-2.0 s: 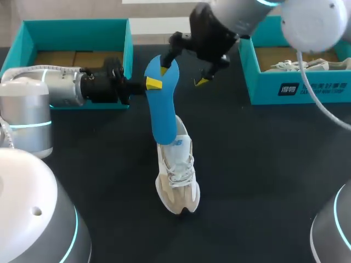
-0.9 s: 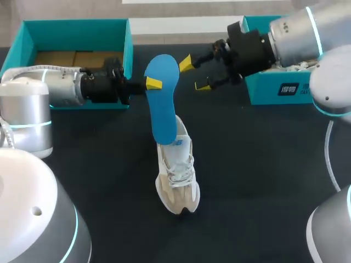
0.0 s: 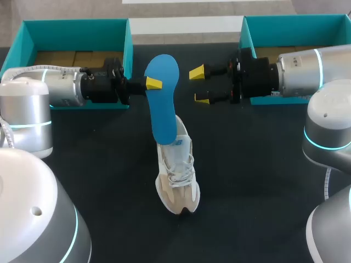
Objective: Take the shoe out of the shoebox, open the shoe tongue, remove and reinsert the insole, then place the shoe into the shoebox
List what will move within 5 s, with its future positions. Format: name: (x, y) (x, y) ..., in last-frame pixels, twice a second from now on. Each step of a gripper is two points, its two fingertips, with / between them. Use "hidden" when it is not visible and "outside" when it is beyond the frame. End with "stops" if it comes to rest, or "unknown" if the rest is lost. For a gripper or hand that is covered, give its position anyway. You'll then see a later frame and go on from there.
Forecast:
blue and black insole: (162, 98) (161, 94) (153, 76) (147, 66) (145, 66) (144, 70) (145, 76) (147, 83) (150, 82) (160, 82) (166, 82)
robot's left gripper: (161, 89)/(161, 87) (160, 87)/(160, 86) (152, 77)/(152, 77) (148, 70)/(148, 71) (146, 76)/(146, 78) (146, 77)/(146, 79) (146, 78)/(146, 80) (148, 83)/(148, 85) (149, 85)/(149, 86) (158, 87)/(158, 88) (170, 84)/(170, 85)
robot's right gripper: (189, 80)/(194, 99) (189, 81)/(194, 100) (189, 81)/(194, 100) (189, 80)/(194, 99) (189, 81)/(194, 99) (189, 80)/(194, 99) (189, 80)/(194, 99) (189, 80)/(194, 99) (189, 80)/(194, 99) (179, 85)/(184, 104) (169, 92)/(172, 103)

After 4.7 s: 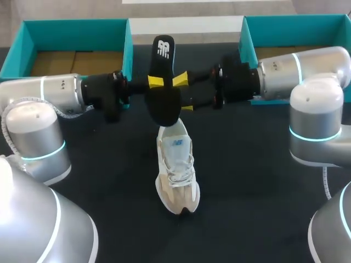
blue and black insole: (163, 83) (167, 82) (171, 81) (171, 78) (171, 75) (172, 72) (174, 69) (175, 66) (176, 72) (176, 79) (173, 85)
robot's left gripper: (163, 85)/(163, 86) (170, 84)/(170, 85) (171, 84)/(171, 85) (166, 77)/(167, 88) (149, 71)/(150, 99) (149, 72)/(150, 100) (149, 84)/(148, 117) (135, 107)/(133, 138) (139, 123)/(139, 152) (151, 121)/(150, 149) (154, 118)/(151, 146)
robot's right gripper: (173, 87)/(178, 106) (169, 95)/(170, 100) (167, 97)/(167, 98) (166, 94)/(166, 95) (167, 90)/(168, 91) (167, 92)/(167, 92) (172, 83)/(172, 83) (172, 88)/(172, 87) (172, 92)/(172, 91) (173, 102)/(173, 102) (168, 106)/(169, 106)

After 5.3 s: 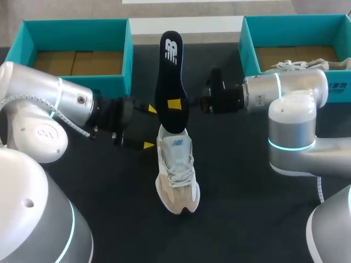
blue and black insole: (172, 85) (172, 85) (173, 93) (173, 94) (173, 94) (172, 95) (173, 105) (175, 115) (175, 120) (174, 119) (174, 122)
robot's right gripper: (168, 106)/(168, 106) (169, 106)/(169, 106) (169, 114)/(169, 113) (169, 114)/(170, 114) (169, 114)/(170, 114) (168, 116)/(169, 115) (169, 126)/(170, 125) (172, 140)/(172, 140) (173, 139)/(173, 137) (171, 133)/(172, 130) (171, 128)/(171, 128)

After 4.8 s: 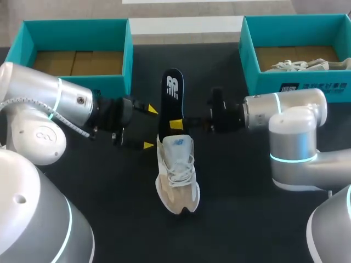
blue and black insole: (174, 119) (174, 127) (173, 131) (173, 132) (173, 137) (173, 142) (173, 146) (173, 149) (174, 153) (174, 157) (175, 159)
robot's right gripper: (170, 127)/(171, 125) (171, 135)/(171, 135) (172, 140)/(172, 139) (170, 131)/(170, 130) (170, 143)/(170, 142) (168, 140)/(169, 138) (168, 137)/(168, 137) (169, 146)/(169, 146) (168, 135)/(168, 135) (170, 151)/(170, 151) (170, 141)/(171, 138)

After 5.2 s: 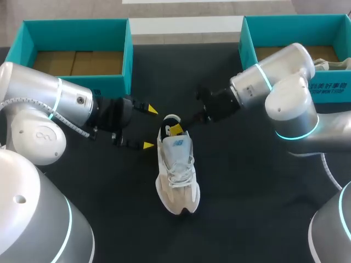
robot's left gripper: (155, 118)/(152, 146) (155, 118)/(152, 146) (155, 118)/(152, 146) (155, 118)/(152, 146) (155, 118)/(152, 146) (157, 120)/(152, 148) (129, 101)/(123, 129) (107, 84)/(101, 114) (96, 74)/(92, 105) stops
robot's right gripper: (171, 135)/(172, 133) (171, 144)/(171, 144) (168, 139)/(170, 137) (165, 123)/(167, 119) (182, 103)/(186, 100) (195, 108)/(195, 108) (194, 106)/(194, 106) (195, 113)/(195, 113) (184, 125)/(184, 125) (177, 137)/(177, 137) (176, 148)/(176, 148)

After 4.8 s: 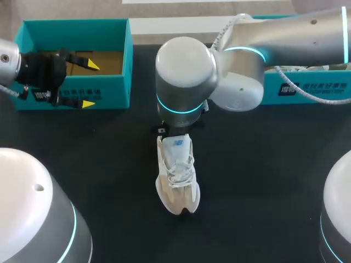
robot's right gripper: (175, 143)/(175, 143) (177, 154)/(177, 154) (175, 140)/(175, 140) (177, 144)/(177, 144) (178, 142)/(178, 142) (179, 145)/(179, 145) (180, 148)/(180, 148) (175, 153)/(180, 154) (160, 154)/(185, 155) (155, 145)/(185, 146) (162, 140)/(193, 142)

